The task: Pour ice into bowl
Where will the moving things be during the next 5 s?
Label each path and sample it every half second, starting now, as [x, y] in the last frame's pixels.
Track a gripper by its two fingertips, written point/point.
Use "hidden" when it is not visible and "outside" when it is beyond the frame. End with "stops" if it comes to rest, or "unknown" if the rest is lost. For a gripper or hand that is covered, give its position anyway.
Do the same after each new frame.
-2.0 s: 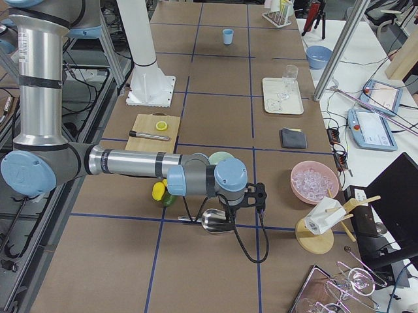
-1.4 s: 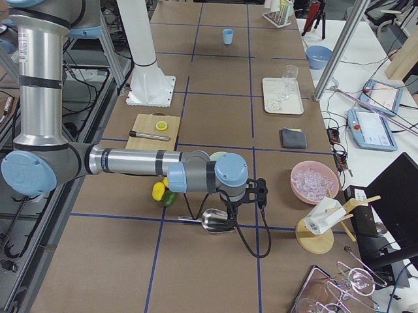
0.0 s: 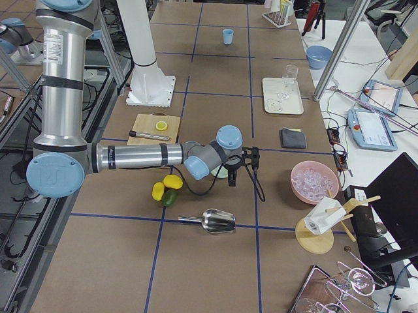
pale green bowl: [221, 164] [221, 164] [223, 157] [224, 148] [226, 138] [232, 112] [236, 89] [235, 80] [234, 71] [230, 68] [227, 68]
robot's left gripper: outside/[240, 1] [237, 6]/[235, 10] [234, 13]/[232, 18] [232, 14]/[230, 19] [225, 16]/[223, 20] [217, 27]/[217, 32] [218, 31]/[218, 36] [221, 33]/[221, 39] [222, 34]/[222, 40] [223, 37]/[224, 43] [223, 37]/[224, 44]
robot's right gripper: [233, 163]/[233, 182] [225, 164]/[224, 181] [220, 172]/[219, 182] [219, 170]/[219, 171] [224, 148]/[224, 149] [236, 118]/[235, 118] [231, 96]/[230, 97] [226, 79]/[226, 80] [232, 75]/[232, 75] [228, 75]/[228, 76] [223, 75]/[223, 75]

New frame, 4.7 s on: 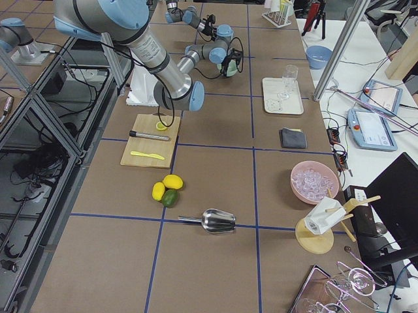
light blue cup: [228, 37] [228, 37] [228, 37] hidden hidden hidden hidden hidden [237, 34] [235, 35] [233, 36]
robot's left gripper: [223, 37]/[224, 43] [223, 37]/[224, 44] [224, 36]/[225, 42] [228, 33]/[228, 40] [230, 35]/[231, 41] [234, 34]/[234, 39] [237, 33]/[236, 38] [240, 35]/[238, 40] [241, 33]/[240, 39] [241, 35]/[240, 43] [239, 33]/[237, 42]
robot's right gripper: [225, 75]/[225, 75] [222, 75]/[222, 75] [222, 71]/[220, 77] [222, 65]/[219, 75] [229, 66]/[225, 77] [234, 74]/[230, 85] [237, 79]/[233, 90] [235, 83]/[231, 95] [234, 86]/[229, 99] stops

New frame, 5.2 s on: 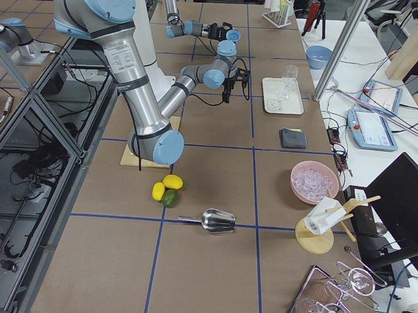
light blue cup: [233, 36] [232, 39] [231, 39] [231, 39] [231, 38] [231, 38] [231, 38] [230, 39] [228, 40] [227, 40] [223, 38]
robot's left gripper: [238, 32]/[236, 43] [237, 33]/[235, 43] [236, 38]/[234, 47] [236, 38]/[234, 46] [235, 37]/[234, 42] [234, 37]/[233, 43] [234, 36]/[233, 43] [232, 38]/[231, 45] [232, 43]/[230, 49] [231, 41]/[228, 47] [230, 36]/[226, 43]

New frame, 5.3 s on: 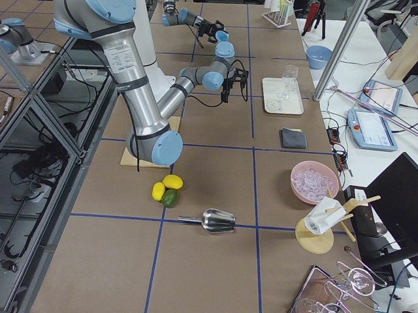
light blue cup: [221, 37] [221, 33] [223, 32] [226, 31] [228, 32] [229, 32] [228, 34] stops
robot's left gripper: [228, 34]/[224, 42] [227, 32]/[223, 40] [227, 32]/[224, 39] [230, 29]/[229, 35] [231, 31]/[231, 36] [232, 31]/[232, 35] [232, 29]/[231, 36] [232, 29]/[231, 35] [232, 28]/[232, 35] [235, 25]/[234, 32] [238, 20]/[237, 28]
robot's right gripper: [230, 89]/[226, 102] [227, 85]/[223, 98] [222, 78]/[218, 91] [218, 74]/[213, 86] [212, 70]/[208, 82] [214, 66]/[210, 78] [220, 64]/[216, 76] [224, 64]/[220, 75] [225, 67]/[221, 77] [224, 72]/[222, 78] [223, 71]/[223, 72]

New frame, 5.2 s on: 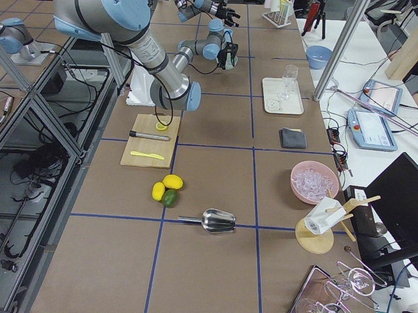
pale green bowl: [227, 61] [232, 68] [236, 82] [240, 96] [233, 125] [226, 155] [222, 166] [221, 167] [221, 167] [221, 167] hidden
robot's left gripper: [240, 18]/[239, 26] [248, 10]/[245, 19] [257, 5]/[253, 15] outside/[258, 9] outside/[254, 5] outside/[251, 4] outside/[250, 4] outside/[249, 4] outside/[248, 1] outside outside/[238, 0]
robot's right gripper: [224, 68]/[224, 69] [227, 66]/[226, 67] [232, 80]/[232, 81] [239, 104]/[239, 104] [233, 139]/[233, 140] [223, 170]/[223, 170] [222, 178]/[221, 181] [227, 171]/[225, 188] [233, 178]/[234, 198] [228, 185]/[230, 206] [222, 189]/[224, 212]

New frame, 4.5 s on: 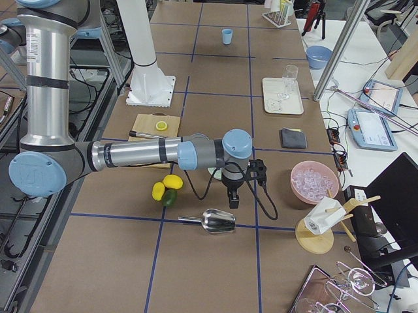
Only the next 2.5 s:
robot's left gripper: outside outside/[238, 0] stops
robot's right gripper: [229, 184]/[231, 205] [222, 189]/[224, 212] stops

